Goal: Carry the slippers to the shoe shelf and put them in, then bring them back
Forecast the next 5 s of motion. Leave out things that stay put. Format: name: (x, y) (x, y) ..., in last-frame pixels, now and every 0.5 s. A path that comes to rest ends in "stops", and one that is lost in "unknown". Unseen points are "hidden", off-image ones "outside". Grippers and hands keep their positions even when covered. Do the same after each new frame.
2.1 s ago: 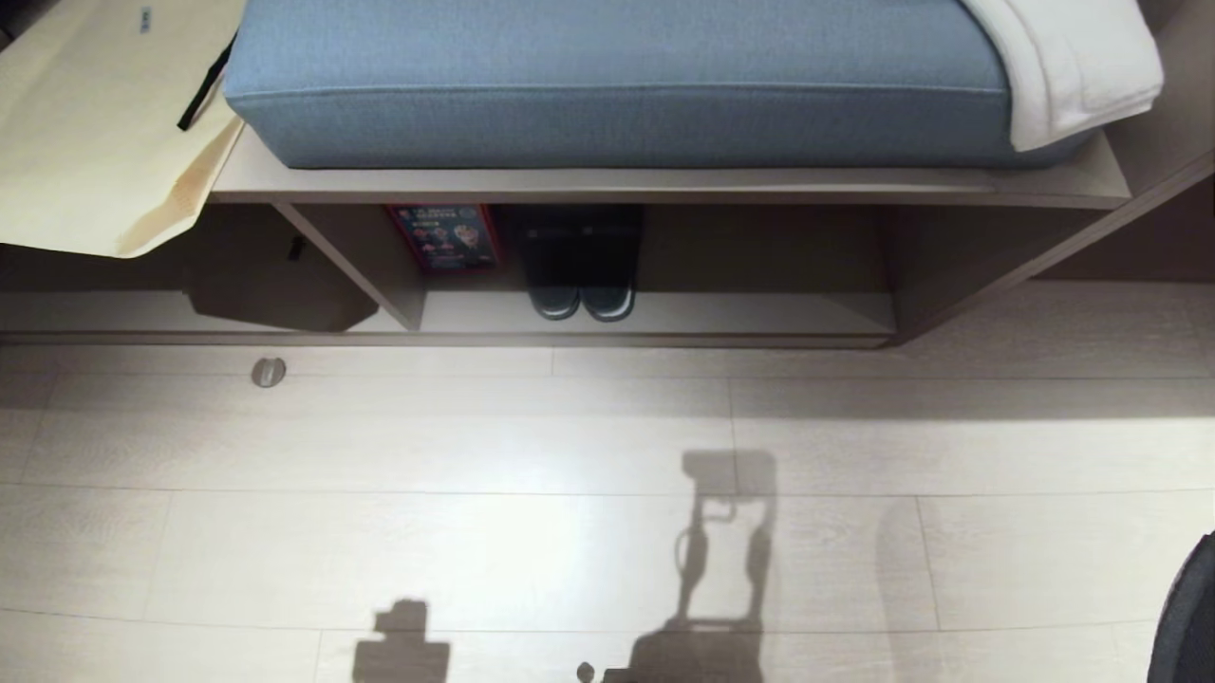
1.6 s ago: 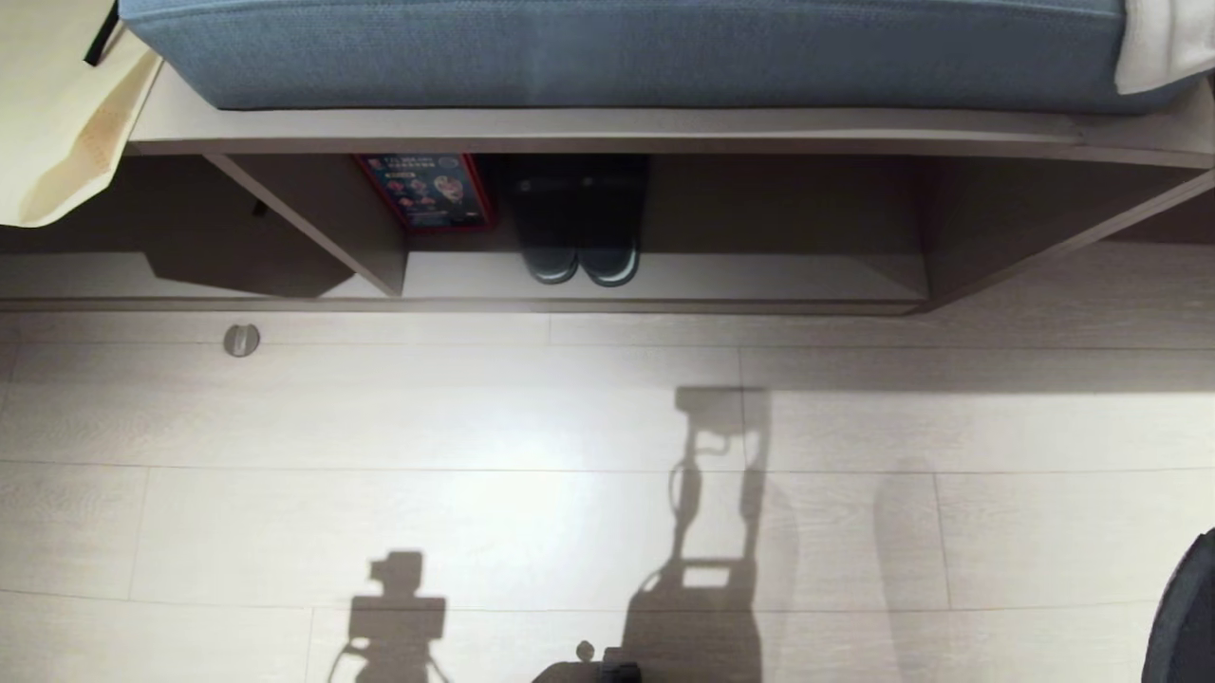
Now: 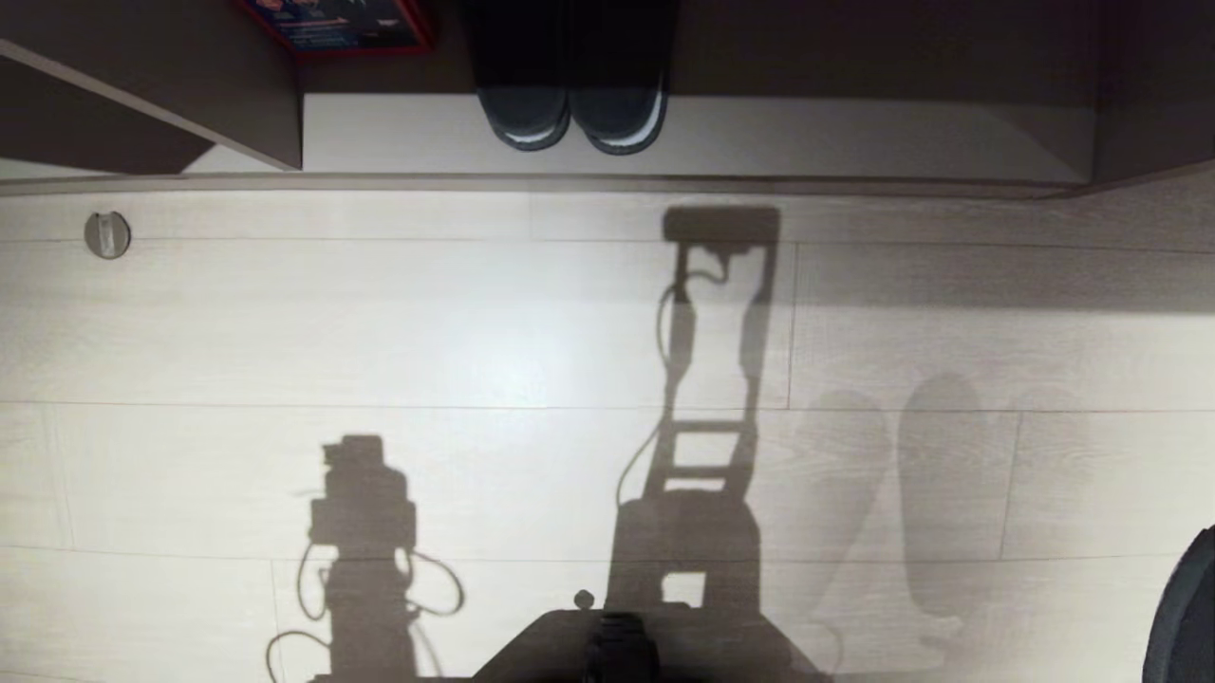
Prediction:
pair of dark slippers: (1185, 615) (1177, 605) (1202, 522) (1099, 349) (1007, 192) (985, 138) (965, 89) (958, 77) (953, 80) stops
robot's right gripper: outside outside outside (1154, 312) (1056, 165) (1036, 85) (1021, 30) (1009, 14) (993, 25) (989, 29) (994, 45)

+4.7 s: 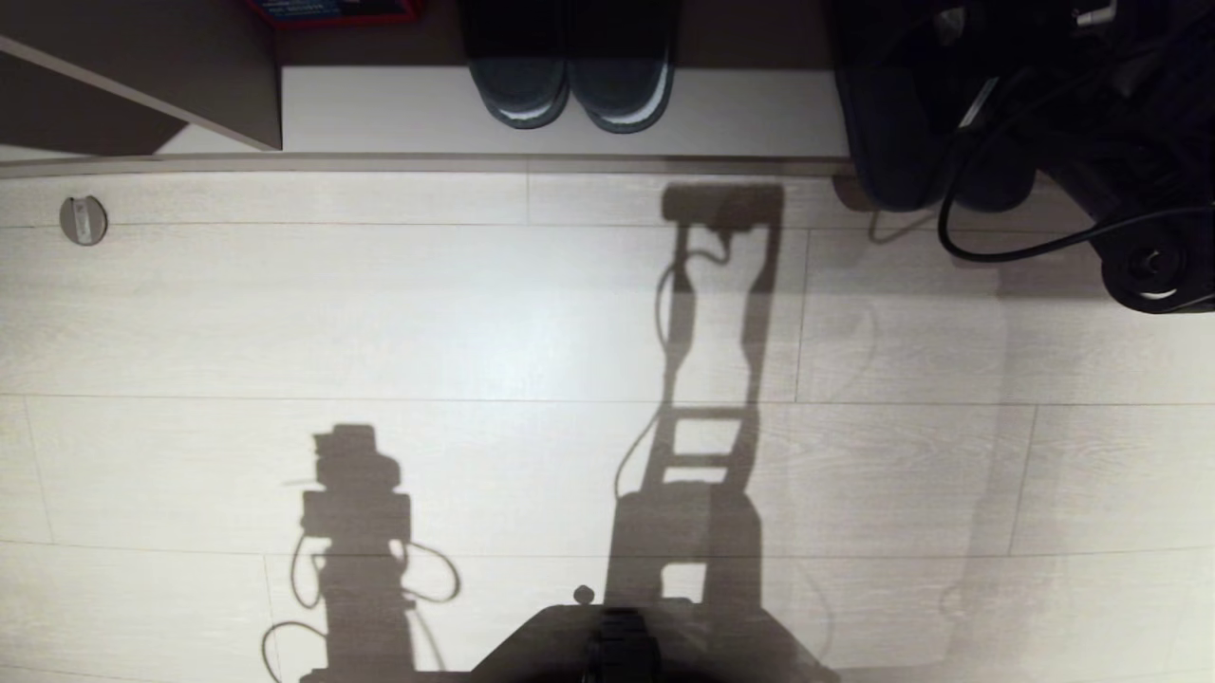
robot's right gripper: (987, 36) (1007, 58) (1068, 108) outside outside stops

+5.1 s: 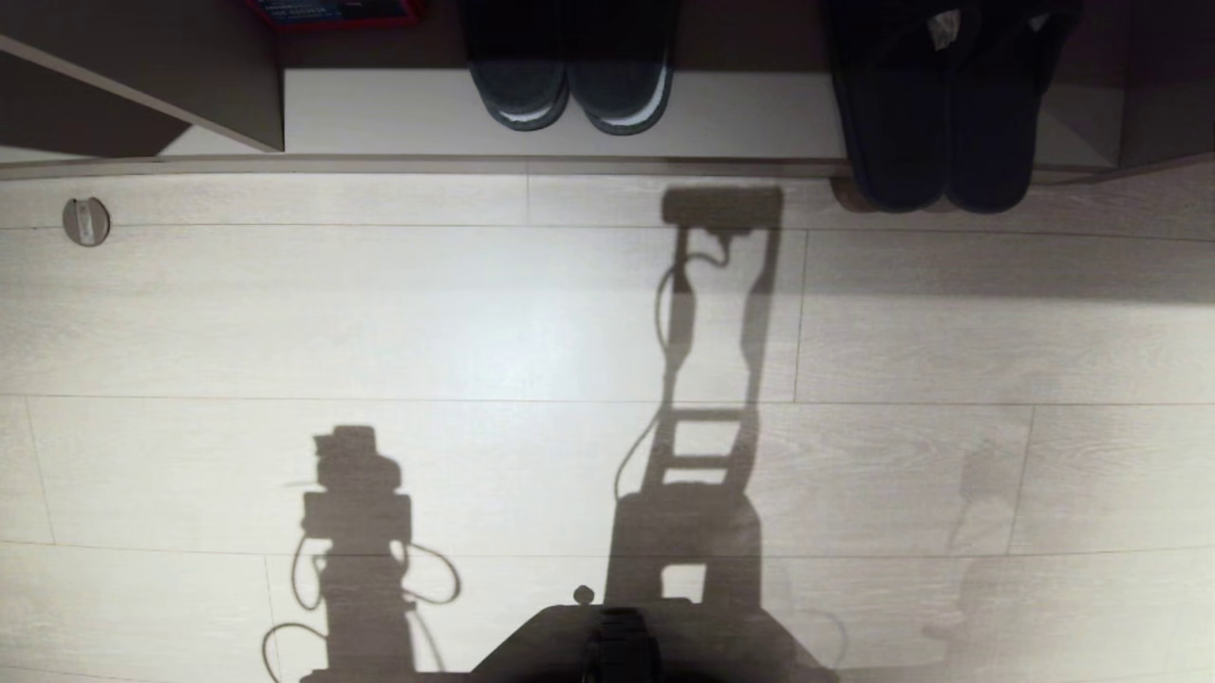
pair of dark slippers: (945, 82) (945, 82) (945, 82) (945, 82) (945, 82) (945, 82) (945, 82) (936, 80) (943, 91) (975, 114) (1111, 180)
robot's right gripper: outside outside (1142, 207) (1056, 159) (1026, 83) (1002, 51) (973, 40) (967, 30) (971, 28) (997, 95) (1160, 154)

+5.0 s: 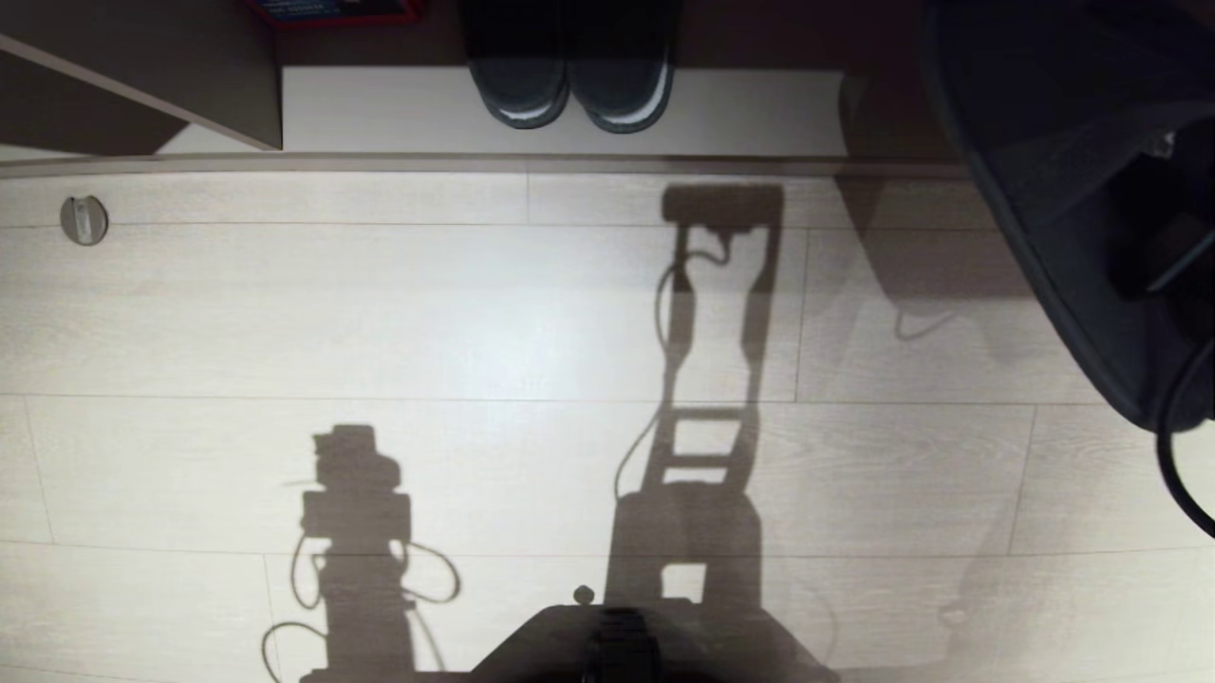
pair of dark slippers: (1111, 180) (1193, 157) hidden (1204, 512) (1153, 582) (1124, 622) stops
robot's right gripper: (1160, 154) outside stops

